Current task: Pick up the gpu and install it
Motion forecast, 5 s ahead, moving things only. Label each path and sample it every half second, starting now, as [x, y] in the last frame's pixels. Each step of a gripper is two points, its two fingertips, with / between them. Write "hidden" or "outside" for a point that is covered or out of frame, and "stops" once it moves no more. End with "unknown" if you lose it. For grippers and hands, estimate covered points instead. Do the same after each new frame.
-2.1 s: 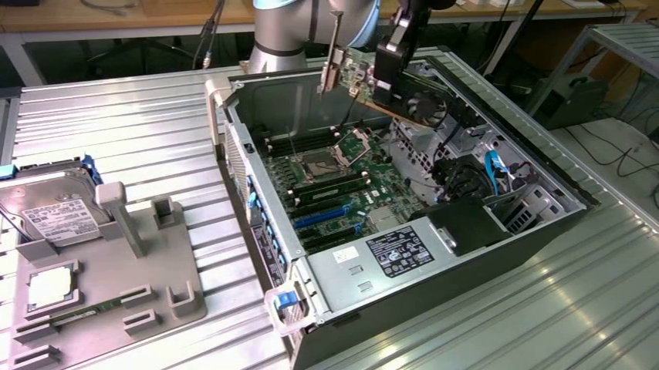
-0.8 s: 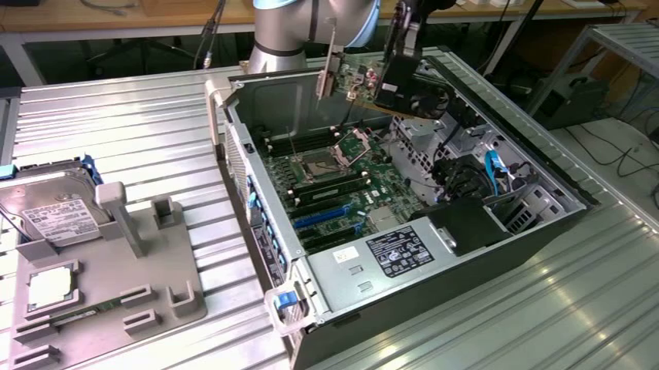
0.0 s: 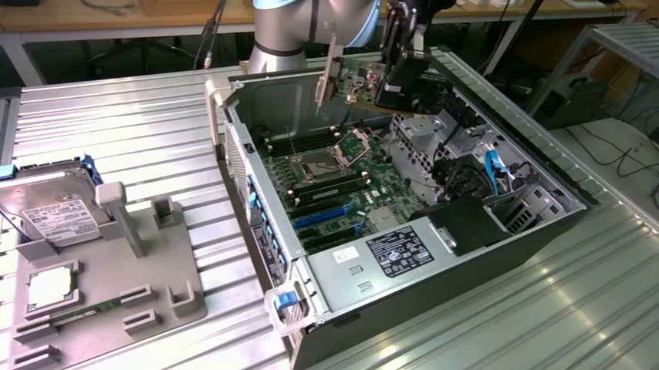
graphics card: [387, 86] [387, 86] [387, 85] [388, 85] [389, 86] [390, 86] [390, 87] [388, 91] [386, 93] [382, 96] [379, 99]
gripper: [383, 91]/[385, 101] [382, 91]/[385, 101] [381, 91]/[386, 101] [380, 91]/[387, 101] [380, 92]/[387, 102] [380, 92]/[388, 102] [381, 93]/[389, 103] [379, 96]/[387, 106] [377, 99]/[385, 109] [375, 100]/[383, 110] [372, 102]/[379, 112]

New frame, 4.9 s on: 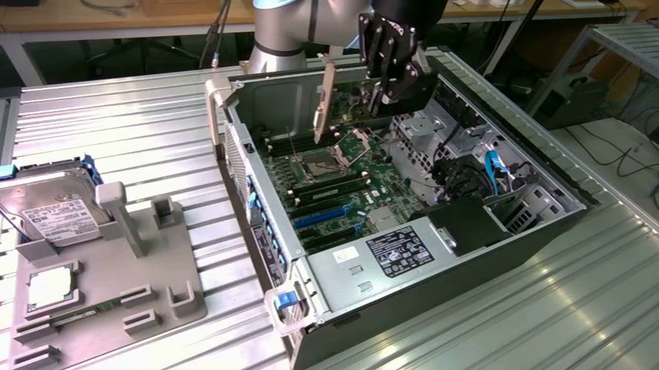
graphics card: [379, 99] [377, 101] [375, 103] [372, 105] [369, 108] [365, 112] [362, 116] [358, 121] [356, 124] stops
gripper: [372, 102]/[380, 112] [371, 104]/[378, 114] [369, 107]/[376, 117] [367, 109]/[374, 120] [364, 112]/[371, 122] [361, 114]/[367, 124] [355, 118]/[362, 129] [353, 123]/[360, 134] [352, 127]/[358, 138] stops

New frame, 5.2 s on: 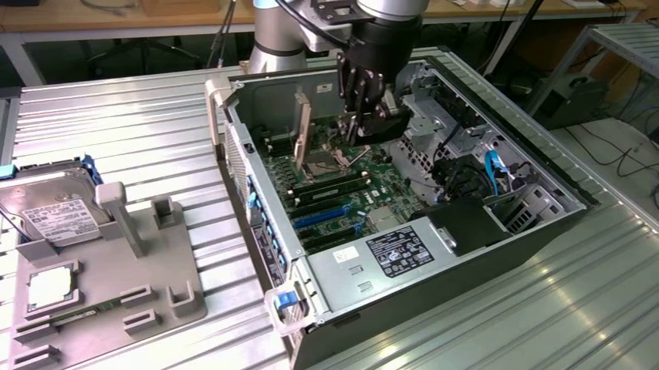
graphics card: [355, 128] [354, 131] [353, 134] [352, 137] [351, 140] [350, 143] [348, 146] [347, 149] [347, 153] [345, 157] [342, 161]
gripper: [351, 132]/[357, 142] [350, 134]/[357, 144] [350, 137]/[356, 147] [349, 139]/[355, 149] [348, 142]/[354, 152] [347, 145]/[353, 155] [345, 148]/[351, 159] [344, 150]/[350, 160] [344, 155]/[350, 165] [343, 159]/[349, 169] [340, 162]/[346, 172]

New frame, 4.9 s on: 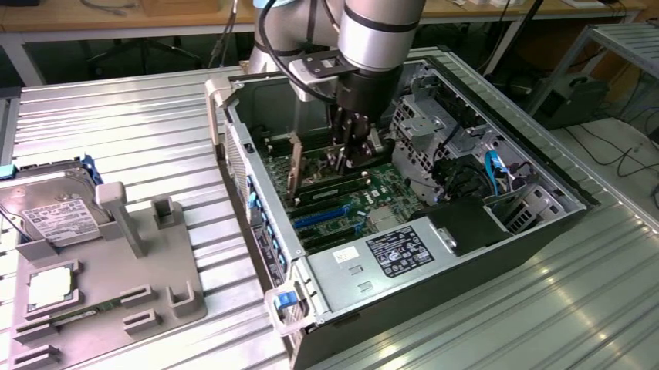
graphics card: [343, 160] [341, 162] [339, 164] [338, 167] [339, 169] [340, 174] [340, 177] [340, 180] [339, 182] stops
gripper: [340, 161]/[346, 171] [338, 164]/[344, 174] [337, 165]/[343, 175] [335, 168]/[341, 178] [334, 171]/[340, 181] [336, 175]/[342, 186] [337, 179]/[344, 190] [336, 182]/[342, 192] [335, 185]/[341, 196] stops

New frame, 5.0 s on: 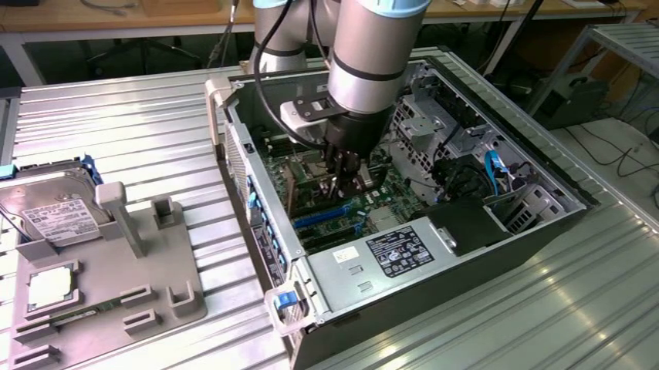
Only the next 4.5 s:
graphics card: [338, 186] [336, 187] [335, 187] [334, 188] [333, 190] [331, 192] [329, 194] [329, 195] stops
gripper: [333, 188]/[339, 199] [332, 189]/[338, 200] [331, 189]/[337, 199] [331, 189]/[336, 200] [330, 191]/[336, 201] [329, 193]/[334, 203] [327, 194]/[333, 204] [326, 196]/[332, 206] stops

